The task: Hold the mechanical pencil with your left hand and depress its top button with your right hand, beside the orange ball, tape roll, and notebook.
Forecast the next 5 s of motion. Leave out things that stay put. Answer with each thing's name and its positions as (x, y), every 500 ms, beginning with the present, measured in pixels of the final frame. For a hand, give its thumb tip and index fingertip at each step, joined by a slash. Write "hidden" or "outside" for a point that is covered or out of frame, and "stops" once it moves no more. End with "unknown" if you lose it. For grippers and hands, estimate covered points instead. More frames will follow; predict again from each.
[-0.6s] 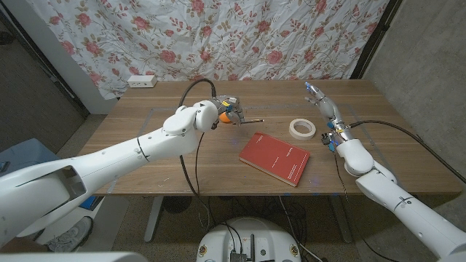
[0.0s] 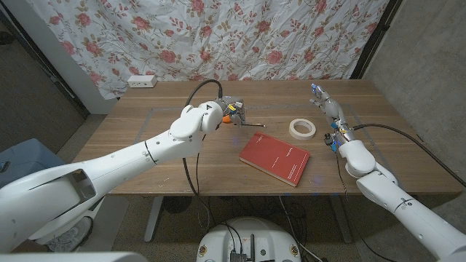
mechanical pencil: (248, 124) (250, 127) (252, 130) (255, 133) (257, 136) stops
left robot hand: (240, 126)/(244, 122) (242, 128)/(246, 124) (244, 130)/(249, 126) (247, 132)/(251, 128) (248, 135)/(253, 130) (249, 136)/(253, 131) (248, 136)/(253, 130) (246, 137)/(251, 129) (244, 137)/(248, 128) (242, 136)/(246, 126) (240, 133)/(242, 123)
right robot hand: (310, 100)/(312, 89) (312, 102)/(314, 91) (314, 103)/(316, 93) (315, 105)/(318, 95) (317, 107)/(321, 98) (317, 108)/(321, 99) (317, 109)/(321, 101) (317, 110)/(320, 102) (316, 111)/(319, 102) stops

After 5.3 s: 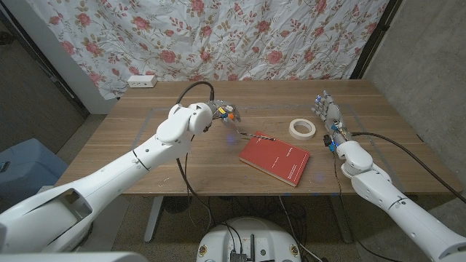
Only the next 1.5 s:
left robot hand: (238, 132)/(240, 121) (236, 125)/(237, 115) (229, 114)/(229, 106) (222, 108)/(222, 99)
right robot hand: (312, 109)/(315, 101) (308, 107)/(311, 99) (304, 106)/(308, 98) (301, 104)/(304, 96)

